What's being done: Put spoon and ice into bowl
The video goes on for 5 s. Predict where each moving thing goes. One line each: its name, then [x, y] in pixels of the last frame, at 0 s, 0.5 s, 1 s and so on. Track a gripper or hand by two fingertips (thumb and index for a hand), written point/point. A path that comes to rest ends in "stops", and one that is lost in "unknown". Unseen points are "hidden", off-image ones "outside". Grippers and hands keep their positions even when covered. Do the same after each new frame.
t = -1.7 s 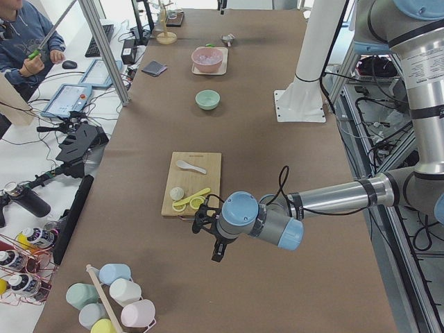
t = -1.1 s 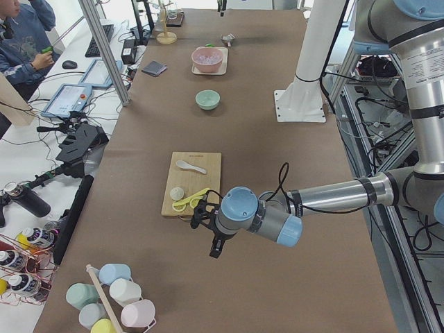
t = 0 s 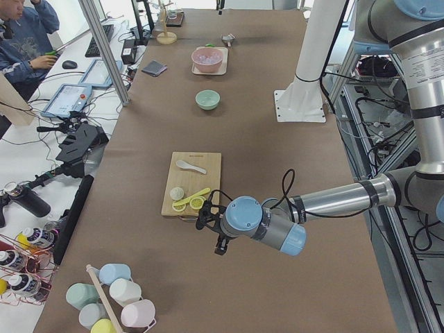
white spoon: [189, 166] hidden hidden hidden hidden hidden [189, 166] [189, 166] [187, 153] [189, 140] [198, 125]
hand on the left: [53, 56]/[57, 59] [50, 56]/[55, 59] [48, 56]/[52, 59] [44, 53]/[48, 55] [32, 39]/[37, 38] [21, 26]/[25, 21] [11, 14]/[15, 7] [13, 15]/[18, 9] [15, 13]/[19, 7] stops
hand on the right: [32, 1]/[35, 0] [33, 1]/[35, 0] [33, 1]/[36, 0] [35, 5]/[38, 4] [42, 24]/[45, 24] [49, 42]/[51, 44] [54, 58]/[57, 60] stops
robot's left gripper: [219, 245]/[227, 221] [216, 237]/[222, 216] [210, 224]/[216, 202] [195, 199]/[202, 179] [187, 182]/[194, 168] [184, 175]/[191, 163] [188, 172]/[194, 161] [191, 172]/[195, 165] [192, 166]/[194, 163] [191, 134]/[192, 131] [202, 107]/[202, 104]
robot's right gripper: [220, 16]/[218, 11] [220, 15]/[217, 11] [216, 15]/[213, 11] [214, 19]/[211, 16] [212, 27]/[209, 24] [211, 37]/[208, 34] [211, 41]/[208, 38] [212, 42]/[208, 38] [212, 43]/[209, 39] [213, 46]/[209, 42] [212, 51]/[208, 46]

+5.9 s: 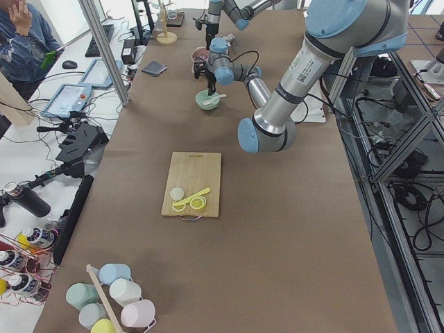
clear ice cube: hidden hidden hidden hidden hidden hidden hidden hidden [210, 60] [212, 66] [214, 77]
hand on the left: [15, 10]/[20, 3] [29, 24]/[34, 20] [43, 38]/[47, 38] [57, 52]/[61, 55] stops
robot's left gripper: [210, 95]/[209, 89] [210, 94]/[209, 82] [209, 95]/[208, 82] [209, 96]/[208, 83] [209, 96]/[208, 84] [210, 98]/[209, 85] [211, 102]/[210, 89] [211, 103]/[211, 90] [206, 122]/[209, 107] [201, 140]/[206, 125] [200, 143]/[206, 127]
robot's right gripper: [211, 56]/[208, 51] [207, 60]/[204, 54] [208, 61]/[205, 56] [209, 61]/[207, 56] [210, 62]/[208, 57] [211, 63]/[210, 61] [212, 63]/[212, 61] [209, 55]/[208, 54] [207, 66]/[207, 65] [211, 87]/[211, 86] [210, 92]/[211, 90]

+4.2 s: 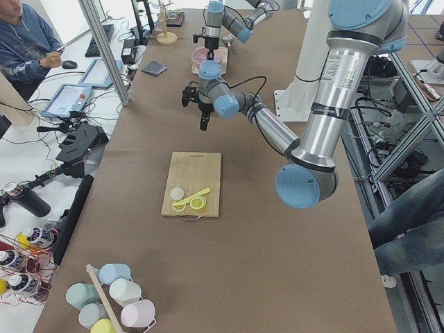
clear ice cube: [210, 60] [212, 70] [214, 80] hidden hidden [207, 104] stops
robot's left gripper: [204, 130]/[208, 115] [201, 142]/[206, 126] [200, 143]/[205, 128] [200, 147]/[205, 131] [191, 175]/[200, 158] [203, 237]/[213, 215] [212, 263]/[219, 237] [207, 258]/[210, 231] stops
robot's right gripper: [208, 75]/[209, 74] [211, 90]/[211, 89] [210, 91]/[211, 88] [207, 75]/[208, 70] [205, 37]/[204, 33] [214, 13]/[210, 8] [218, 6]/[215, 2] stops

